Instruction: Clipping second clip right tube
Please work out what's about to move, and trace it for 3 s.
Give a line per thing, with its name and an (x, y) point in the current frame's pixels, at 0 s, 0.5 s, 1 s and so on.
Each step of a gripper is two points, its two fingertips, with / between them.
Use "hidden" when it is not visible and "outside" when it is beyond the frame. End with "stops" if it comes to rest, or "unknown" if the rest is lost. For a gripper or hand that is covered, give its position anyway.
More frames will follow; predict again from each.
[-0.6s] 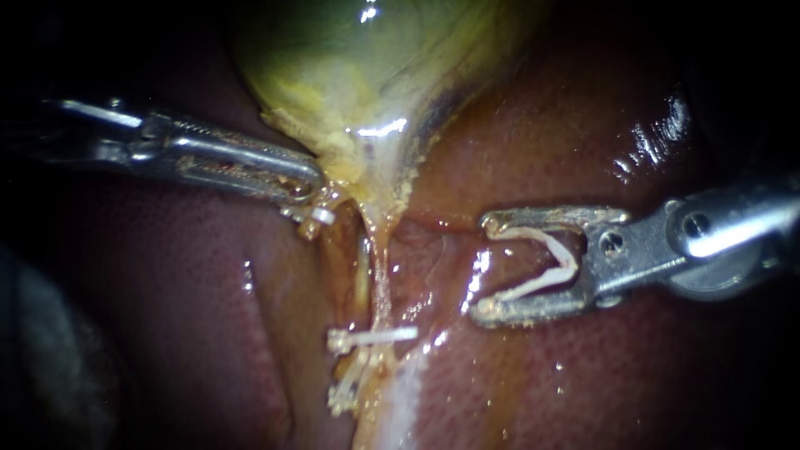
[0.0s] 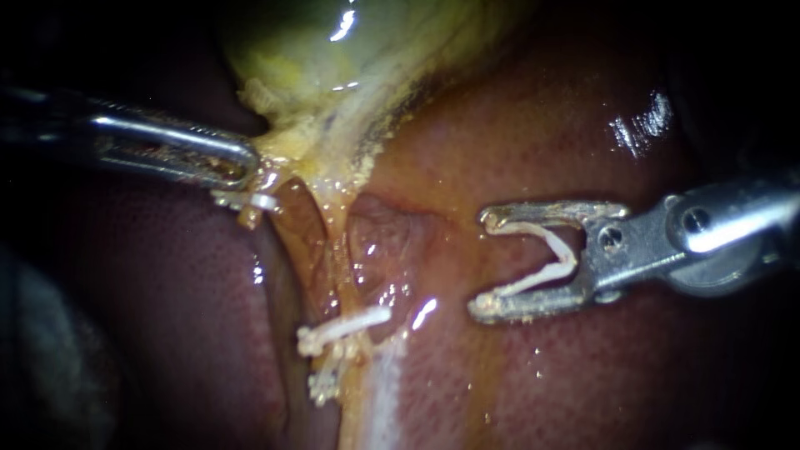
white surgical clip: (530, 262) (459, 274) (392, 287) (348, 310) (346, 337) (340, 334) (336, 320)
white surgical clip: (344, 329) (345, 328) (346, 329) (343, 335) (341, 343) (336, 346) (330, 349)
right gripper: (482, 219)/(471, 307) (415, 234)/(403, 317) (351, 252)/(336, 329) (305, 280)/(289, 354) (293, 310)/(285, 385) (284, 319)/(279, 367) (278, 315)/(275, 336)

